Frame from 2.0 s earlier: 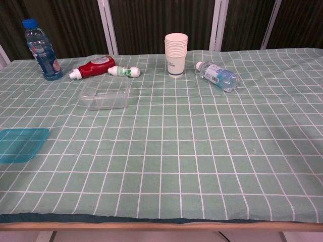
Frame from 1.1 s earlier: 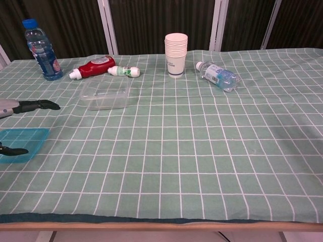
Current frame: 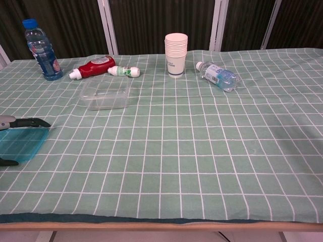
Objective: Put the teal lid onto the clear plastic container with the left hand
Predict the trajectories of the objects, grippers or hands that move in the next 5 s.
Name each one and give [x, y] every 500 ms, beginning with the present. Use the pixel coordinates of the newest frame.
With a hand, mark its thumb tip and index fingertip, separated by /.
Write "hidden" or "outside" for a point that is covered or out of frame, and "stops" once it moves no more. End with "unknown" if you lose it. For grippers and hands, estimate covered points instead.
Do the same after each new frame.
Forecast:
teal plastic lid: [16, 145] [16, 144] [13, 142] [16, 131] [48, 87] [82, 75] [99, 80] [101, 86] [101, 87] stops
left robot hand: [19, 163]/[50, 126] [18, 162]/[48, 127] [17, 161]/[46, 123] [18, 150]/[48, 111] [57, 103]/[78, 66] [95, 88]/[109, 57] [114, 92]/[123, 64] [116, 98]/[124, 70] [114, 100]/[125, 72] [114, 101]/[125, 73] [113, 103]/[124, 75]

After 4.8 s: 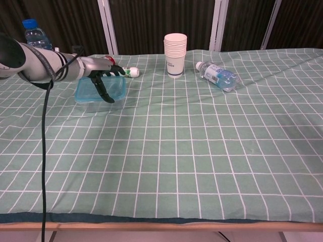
left robot hand: [114, 102]/[125, 74] [111, 104]/[124, 77] [112, 103]/[125, 75] [115, 97]/[132, 64] [110, 104]/[130, 69] [103, 116]/[124, 81] [101, 121]/[123, 87] [101, 118]/[122, 83] [92, 110]/[115, 74] [78, 112]/[102, 77] [74, 118]/[98, 83]

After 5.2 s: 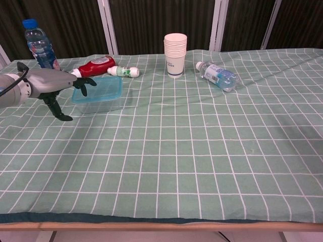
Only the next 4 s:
left robot hand: [72, 119]/[96, 85] [75, 121]/[98, 87] [79, 108]/[101, 73] [78, 104]/[96, 70] [78, 108]/[96, 75] [77, 111]/[95, 79] [78, 113]/[95, 81] [78, 114]/[95, 82] [82, 109]/[100, 77]

